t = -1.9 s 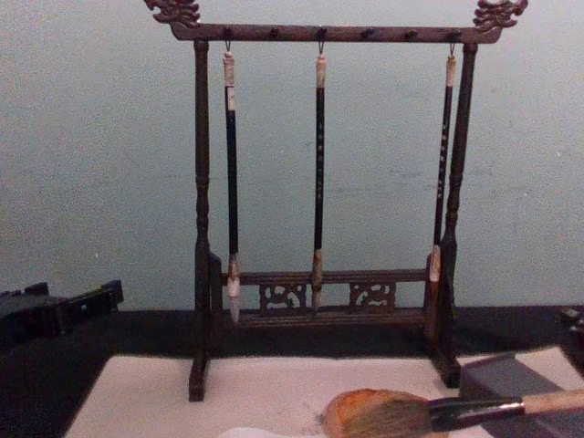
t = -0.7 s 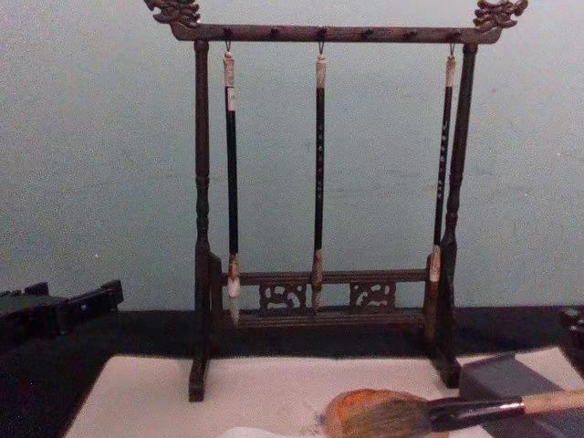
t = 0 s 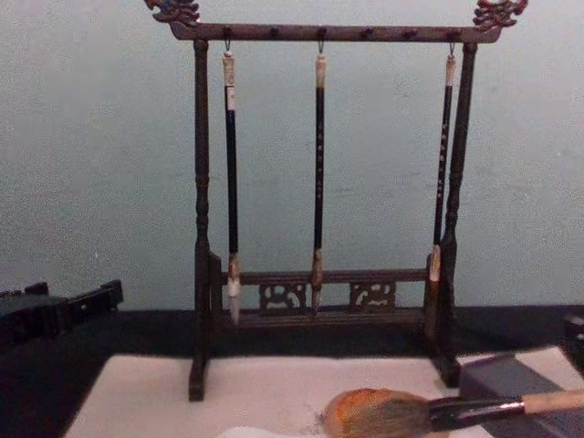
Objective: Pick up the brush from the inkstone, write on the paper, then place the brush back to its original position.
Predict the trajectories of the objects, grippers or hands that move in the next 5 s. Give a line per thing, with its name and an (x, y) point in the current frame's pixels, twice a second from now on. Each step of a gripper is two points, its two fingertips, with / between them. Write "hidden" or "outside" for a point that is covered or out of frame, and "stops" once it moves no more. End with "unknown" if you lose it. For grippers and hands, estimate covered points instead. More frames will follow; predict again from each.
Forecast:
right gripper: (579, 345)/(568, 323) outside outside outside outside outside (579, 402)/(582, 381) (573, 399)/(582, 373) (569, 399)/(575, 378) (565, 402)/(571, 381) (574, 402)/(575, 383)

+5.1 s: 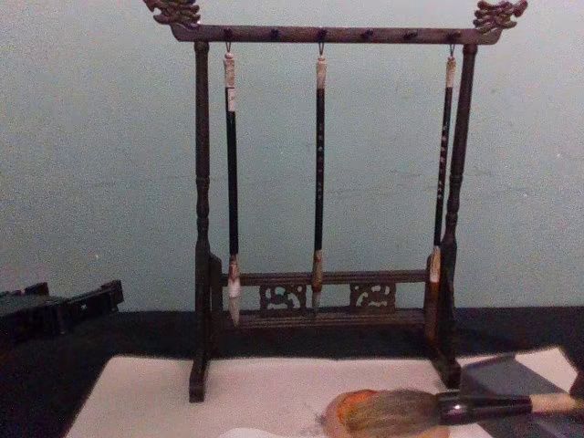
large calligraphy brush: (475, 407) (475, 406) (474, 407) (473, 406) (473, 393) (473, 377) (473, 360) (436, 365) (399, 370) (381, 389) (404, 398)
right gripper: (577, 402)/(577, 383) (577, 402)/(576, 383) (577, 401)/(576, 382) (578, 394)/(572, 374) (567, 373)/(564, 355) (552, 348)/(555, 333) (537, 324)/(547, 311) (479, 330)/(489, 316) (420, 337)/(431, 320) (389, 361)/(401, 342) (405, 376)/(417, 356)

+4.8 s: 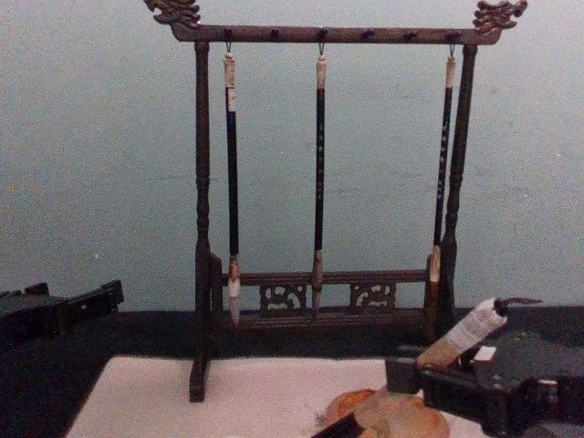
large calligraphy brush: (387, 397) (429, 399) (473, 400) (450, 365) (450, 380) (459, 410) (532, 412) (521, 419) (441, 380) (464, 389) (509, 402)
right gripper: (389, 375)/(401, 355) (431, 377)/(441, 357) (483, 375)/(494, 356) (489, 324)/(499, 306) (448, 364)/(458, 344) (397, 429)/(407, 406) (480, 433)/(487, 409) (544, 389)/(553, 367) (467, 348)/(475, 327) (439, 388)/(448, 365) (451, 422)/(461, 399)

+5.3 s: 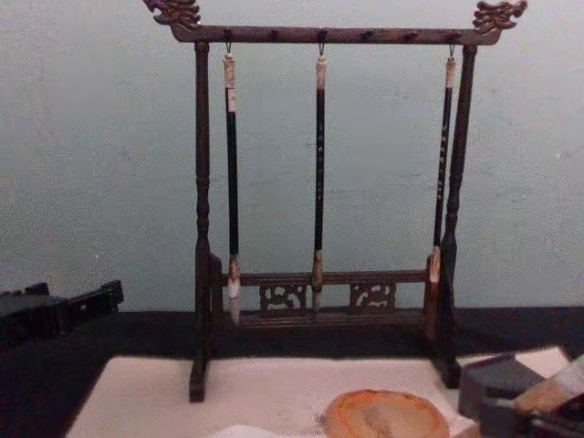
large calligraphy brush: (534, 402) (489, 381) (461, 353) (463, 320) (468, 312) (471, 322) (472, 330) (474, 334) (476, 337) (479, 341) (478, 354)
right gripper: (483, 419)/(492, 397) (504, 358)/(513, 339) (516, 305)/(525, 290) (516, 273)/(526, 264) (519, 266)/(529, 260) (519, 279)/(529, 273) (518, 289)/(528, 284) (522, 293)/(531, 288) (527, 295)/(536, 289) (534, 295)/(543, 289) (538, 307)/(547, 301)

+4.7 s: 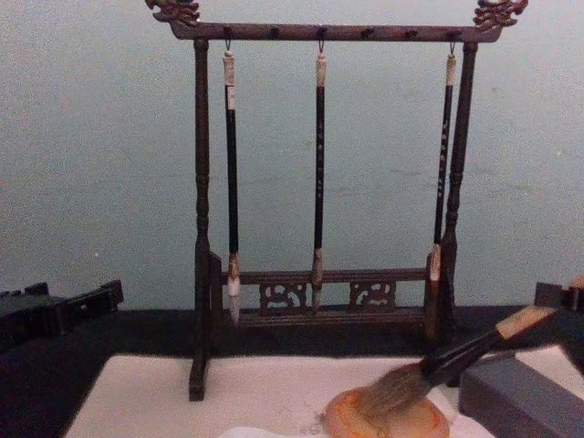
large calligraphy brush: (480, 343) (476, 361) (476, 363) (479, 360) (480, 359) (480, 359) (479, 363) (474, 378) (469, 400) (467, 412) (467, 412)
right gripper: (537, 295)/(546, 289) (539, 316)/(548, 309) (539, 320)/(548, 313) (542, 318)/(551, 311) (540, 318)/(550, 311) (539, 319)/(549, 310) (543, 324)/(552, 307) (555, 337)/(563, 314) (562, 345)/(569, 318) outside outside

